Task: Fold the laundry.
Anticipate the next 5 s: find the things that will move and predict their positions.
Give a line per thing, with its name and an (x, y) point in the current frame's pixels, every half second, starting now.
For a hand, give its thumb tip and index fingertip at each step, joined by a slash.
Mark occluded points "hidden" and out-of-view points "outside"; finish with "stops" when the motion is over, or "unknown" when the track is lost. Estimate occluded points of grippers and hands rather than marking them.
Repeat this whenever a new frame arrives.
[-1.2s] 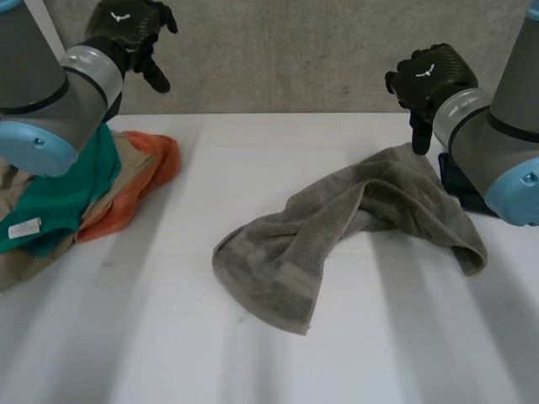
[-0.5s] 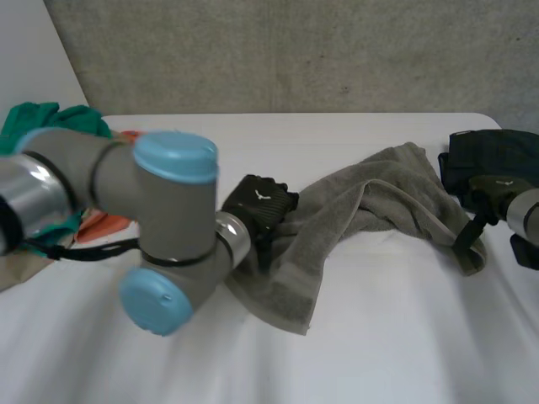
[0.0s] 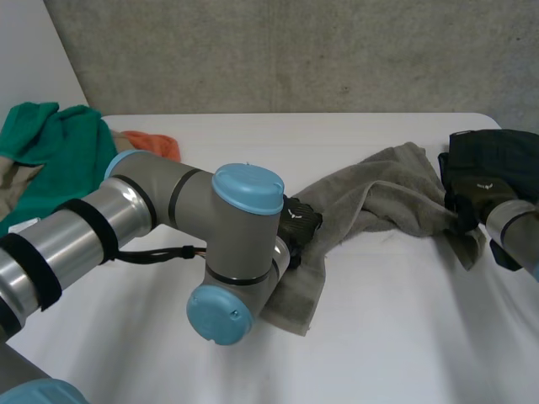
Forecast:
gray towel: (345, 226) (348, 224) (359, 218) (324, 132) (290, 47) (287, 124) (297, 197) (302, 195) (306, 193) (296, 96) (292, 156)
left robot hand: (294, 265)/(313, 235) (266, 248)/(278, 233) (293, 274)/(307, 258) outside outside (161, 223)/(174, 205) (153, 206)/(166, 187) (139, 178)/(153, 157) (126, 149)/(139, 128) outside (118, 183)/(131, 168)
right robot hand: (456, 231)/(451, 212) (488, 222)/(478, 207) (483, 239)/(472, 221) outside outside (415, 242)/(400, 226) (424, 229)/(409, 213) (440, 206)/(424, 190) (455, 183)/(439, 167) (492, 74)/(479, 47) (477, 189)/(457, 169)

